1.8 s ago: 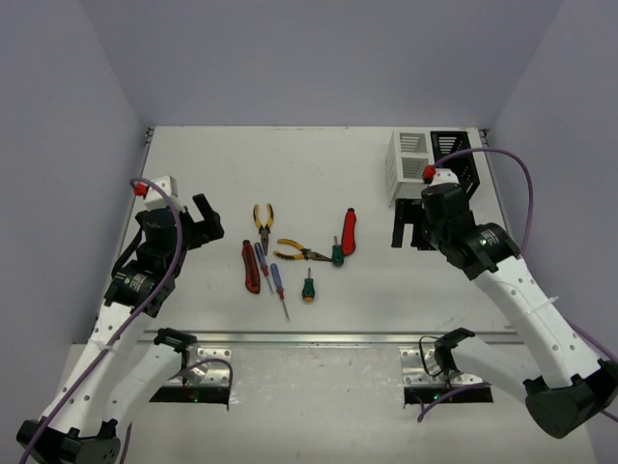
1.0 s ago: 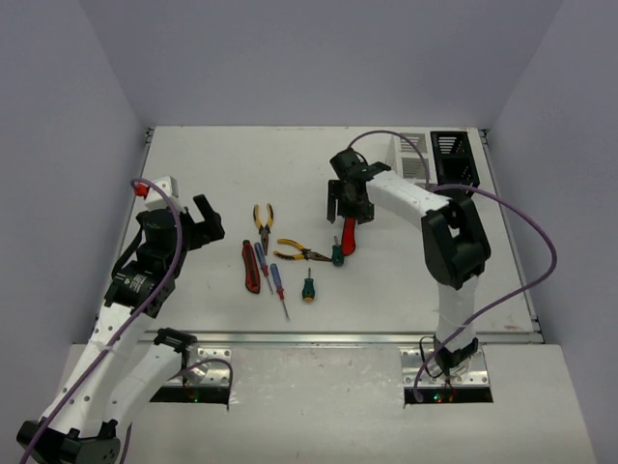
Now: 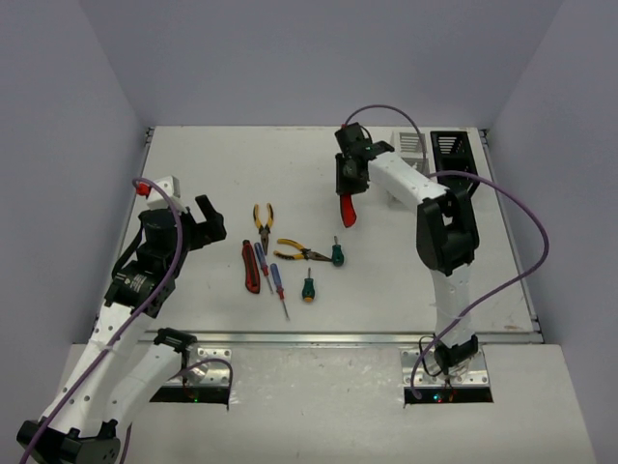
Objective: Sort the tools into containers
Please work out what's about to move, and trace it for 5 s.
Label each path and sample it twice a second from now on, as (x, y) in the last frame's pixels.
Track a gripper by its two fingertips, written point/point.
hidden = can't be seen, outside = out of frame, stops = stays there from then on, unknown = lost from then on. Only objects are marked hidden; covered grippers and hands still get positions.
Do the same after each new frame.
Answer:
red utility knife: (347, 203) (381, 163) (415, 123) hidden (416, 142) stops
red and black utility knife: (251, 267) (251, 267) (251, 267) (251, 267) (251, 267) (251, 267) (250, 267) (248, 269) (266, 257) (293, 239) (298, 237)
robot's left gripper: (184, 223)/(220, 216) (186, 224)/(221, 218) (190, 224)/(225, 218) (192, 224)/(228, 219) (196, 228)/(231, 221) (232, 254)/(259, 247) (238, 263)/(254, 259) (245, 257)/(249, 255) (273, 215)/(280, 215) (295, 223)/(301, 226) (298, 224)/(303, 227)
robot's right gripper: (342, 191)/(350, 191) (391, 96)/(400, 96) (420, 92)/(429, 94) (405, 130)/(429, 133) (391, 89)/(427, 91) (358, 202)/(389, 201) (355, 215)/(386, 214) (348, 216)/(376, 215) (306, 234)/(323, 228) (300, 206)/(314, 203) (287, 210)/(294, 207)

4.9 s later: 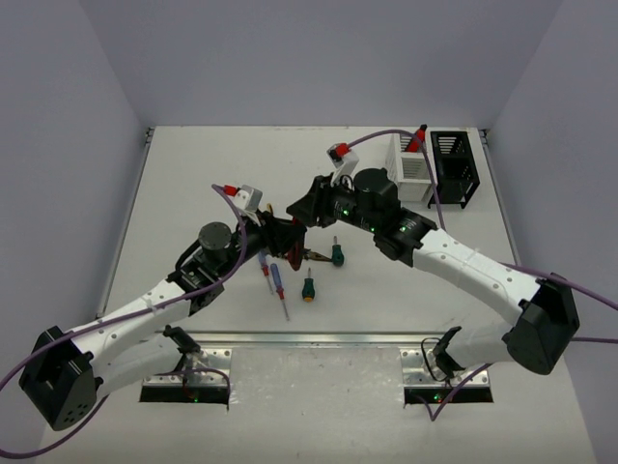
red and black utility knife: (297, 238) (301, 236) (328, 211) (399, 144) (405, 137) (410, 134) (410, 137) (409, 138) (407, 139) (406, 141) hidden
robot's left gripper: (298, 223)/(304, 226) (295, 224)/(301, 227) (270, 205)/(299, 214) (234, 213)/(270, 217) (230, 229)/(265, 235) (231, 230)/(266, 235) (231, 230)/(266, 236) (231, 230)/(266, 236) (232, 231)/(267, 237) (229, 230)/(265, 235) (194, 232)/(233, 228)
robot's right gripper: (287, 209)/(295, 206) (292, 209)/(292, 209) (312, 193)/(312, 193) (426, 93)/(426, 93) (417, 96)/(417, 96) (411, 118)/(423, 120) (413, 125)/(417, 126) (412, 126)/(414, 126) (409, 135)/(411, 135) (399, 105)/(432, 105) (322, 202)/(350, 187)

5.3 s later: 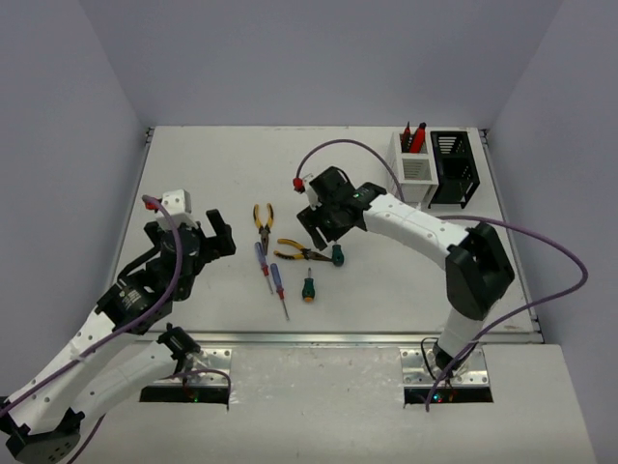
robot's left gripper: (192, 232)/(231, 228) (199, 234)/(237, 232) (198, 234)/(236, 231) (199, 233)/(237, 231) (203, 233)/(241, 233) (204, 233)/(242, 233) (205, 233)/(242, 233) (193, 233)/(231, 229) stops
robot's right gripper: (317, 244)/(335, 231) (331, 250)/(343, 245) (342, 250)/(348, 249) (428, 126)/(435, 126) (439, 124)/(445, 124) (448, 135)/(458, 136) (428, 124)/(447, 126) (306, 245)/(331, 239) (305, 284)/(320, 281) (308, 285)/(314, 285) (316, 249)/(322, 248)

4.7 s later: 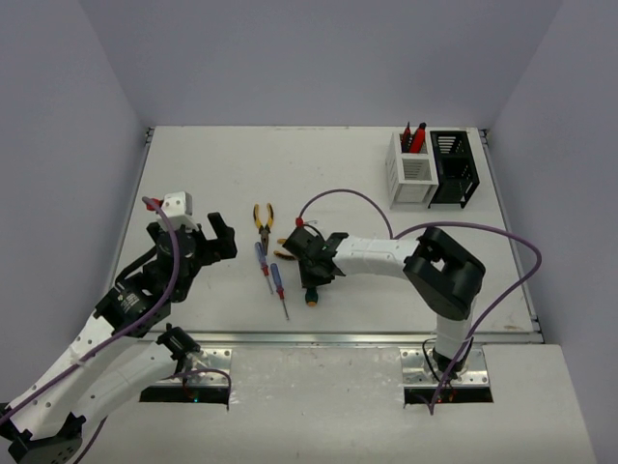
larger yellow-handled pliers: (301, 252) (301, 252) (301, 252) (301, 252) (301, 252) (301, 252) (301, 252) (301, 252) (302, 252) (304, 250) (341, 214)
robot's left gripper: (195, 233)/(233, 230) (194, 233)/(232, 230) (195, 233)/(233, 230) (197, 233)/(235, 231) (200, 234)/(238, 232) (200, 233)/(238, 231) (175, 234)/(213, 223) (182, 232)/(219, 224) stops
robot's right gripper: (307, 284)/(313, 283) (364, 185)/(371, 185) (445, 117)/(451, 118) (449, 119)/(455, 119) (448, 127)/(473, 129) (423, 117)/(455, 122) (307, 180)/(332, 163) (288, 245)/(300, 230) (292, 247)/(296, 239) (295, 241)/(295, 241) (305, 206)/(305, 206)

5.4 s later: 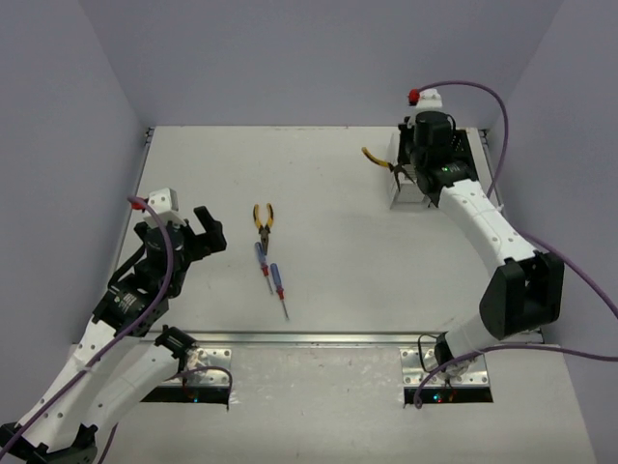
larger yellow-handled pliers: (392, 163) (417, 141) (417, 140) (415, 147) (413, 155) (414, 163) stops
smaller yellow-handled pliers: (264, 226) (264, 226) (264, 226) (264, 226) (264, 226) (264, 226) (264, 226) (264, 226) (265, 225) (278, 218) (305, 209)
robot's left gripper: (183, 231)/(221, 224) (185, 231)/(222, 224) (186, 231)/(224, 225) (188, 231)/(225, 225) (188, 232)/(226, 226) (189, 232)/(226, 226) (222, 222)/(256, 214) (237, 219)/(258, 213) (252, 214)/(253, 214) (266, 210)/(267, 210) (297, 188)/(298, 188)
robot's right gripper: (402, 142)/(402, 142) (446, 127)/(446, 127) (434, 130)/(434, 130) (430, 146)/(431, 146) (426, 141)/(441, 146) (414, 138)/(440, 144) (369, 152)/(403, 154) (354, 227)/(380, 228) (351, 230)/(374, 231) (344, 236)/(366, 237) (319, 222)/(335, 220)

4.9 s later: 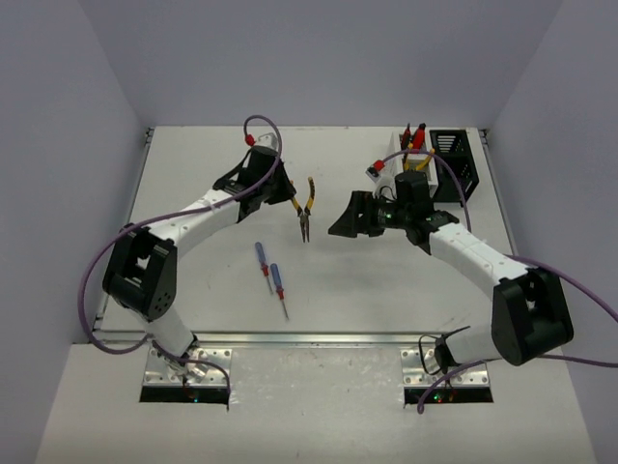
smaller yellow-handled pliers: (303, 207) (313, 216) (317, 217) (372, 194) hidden hidden (428, 140) (419, 159) (418, 166) hidden (419, 169)
robot's left gripper: (291, 190)/(292, 190) (304, 194)/(305, 194) (293, 194)/(313, 194) (236, 185)/(272, 188) (227, 233)/(261, 239) (229, 234)/(263, 239) (230, 233)/(263, 239) (231, 233)/(264, 239) (230, 235)/(264, 240) (238, 257)/(270, 247) (245, 261)/(260, 255)
robot's right gripper: (329, 231)/(346, 230) (310, 200)/(322, 197) (316, 199)/(317, 198) (368, 180)/(370, 180) (450, 130)/(452, 131) (446, 122)/(449, 123) (438, 128)/(440, 130) (426, 148)/(427, 150) (408, 140)/(433, 159) (370, 159)/(404, 162) (351, 248)/(375, 245)

